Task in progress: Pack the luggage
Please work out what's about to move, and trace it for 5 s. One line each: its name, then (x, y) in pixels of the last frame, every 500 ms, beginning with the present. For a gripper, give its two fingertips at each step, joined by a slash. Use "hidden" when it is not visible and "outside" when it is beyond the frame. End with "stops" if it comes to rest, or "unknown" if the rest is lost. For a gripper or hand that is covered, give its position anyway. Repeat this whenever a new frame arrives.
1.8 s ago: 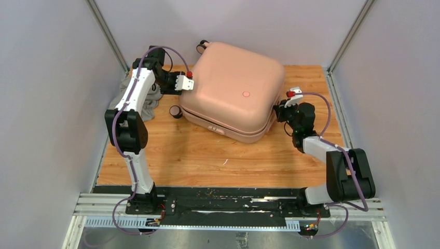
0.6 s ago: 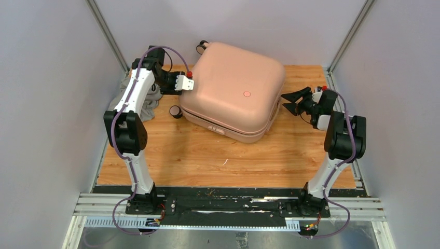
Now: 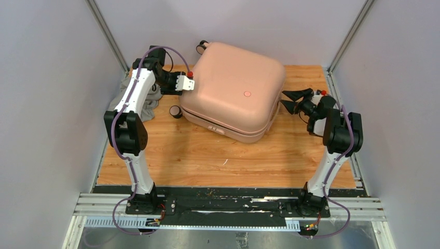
robot's right gripper: (284, 92)/(281, 100) (281, 89)/(279, 96) (279, 94)/(277, 100) (279, 97)/(277, 100) (279, 98)/(278, 99) (279, 99)/(279, 99) (280, 101)/(280, 101) (279, 109)/(279, 109) (271, 126)/(271, 126) (285, 113)/(289, 118) (284, 113)/(288, 117)

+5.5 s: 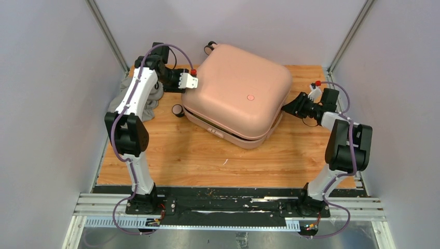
robot's left gripper: (180, 81)/(179, 91) (180, 81)/(178, 91) (179, 81)/(177, 91) (179, 81)/(177, 91) (179, 80)/(177, 90) (176, 76)/(173, 85) (176, 75)/(173, 85) (176, 68)/(176, 78) (178, 73)/(177, 83) stops
robot's right gripper: (282, 108)/(285, 110) (280, 108)/(282, 109) (281, 111)/(281, 111) (275, 117)/(278, 118) (275, 119)/(277, 120) (263, 130)/(265, 131) (268, 132)/(285, 136) (270, 119)/(282, 122) (281, 108)/(287, 111) (281, 102)/(283, 104) (281, 102)/(281, 104)

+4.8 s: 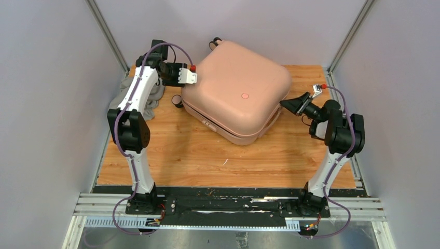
robot's right gripper: (281, 101)/(282, 104) (281, 103)/(281, 104) (280, 106)/(280, 108) (278, 107)/(278, 108) (278, 108)/(278, 109) (278, 109)/(278, 109) (278, 110)/(278, 110) (271, 117)/(271, 117) (272, 121)/(275, 123) (278, 112)/(283, 115) (277, 109)/(280, 111)

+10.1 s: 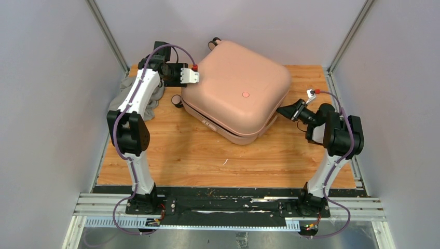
robot's left gripper: (177, 73)/(177, 83) (175, 68)/(176, 79) (176, 69)/(176, 79) (176, 70)/(176, 80) (176, 71)/(176, 81) (176, 71)/(176, 81) (176, 72)/(176, 82) (176, 72)/(176, 82) (174, 74)/(175, 85) (164, 70)/(175, 88) (181, 118)/(189, 135)
robot's right gripper: (276, 109)/(277, 109) (274, 109)/(276, 110) (274, 109)/(274, 109) (274, 109)/(274, 109) (275, 111)/(275, 111) (273, 113)/(273, 113) (272, 113)/(272, 113) (266, 124)/(266, 124) (270, 116)/(275, 117) (281, 112)/(287, 115) (273, 115)/(276, 117)

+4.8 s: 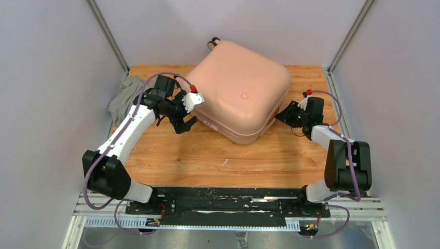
pink hard-shell suitcase: (235, 90) (234, 90) (228, 91) (224, 91) (223, 91) (223, 91) (223, 91) (224, 90) stops
robot's left gripper: (182, 111)/(190, 129) (179, 109)/(190, 124) (170, 98)/(184, 108) (160, 92)/(176, 100) (152, 92)/(169, 99) (157, 100)/(174, 105) (172, 110)/(186, 114) (177, 113)/(190, 116) (189, 120)/(200, 124) (196, 130)/(206, 134) (172, 110)/(186, 119)
robot's right gripper: (276, 116)/(280, 118) (271, 116)/(274, 118) (254, 125)/(258, 125) (244, 134)/(257, 130) (244, 129)/(255, 124) (246, 126)/(248, 125) (247, 125)/(247, 125) (243, 129)/(243, 129) (233, 138)/(233, 138) (221, 148)/(226, 144) (249, 137)/(261, 140)

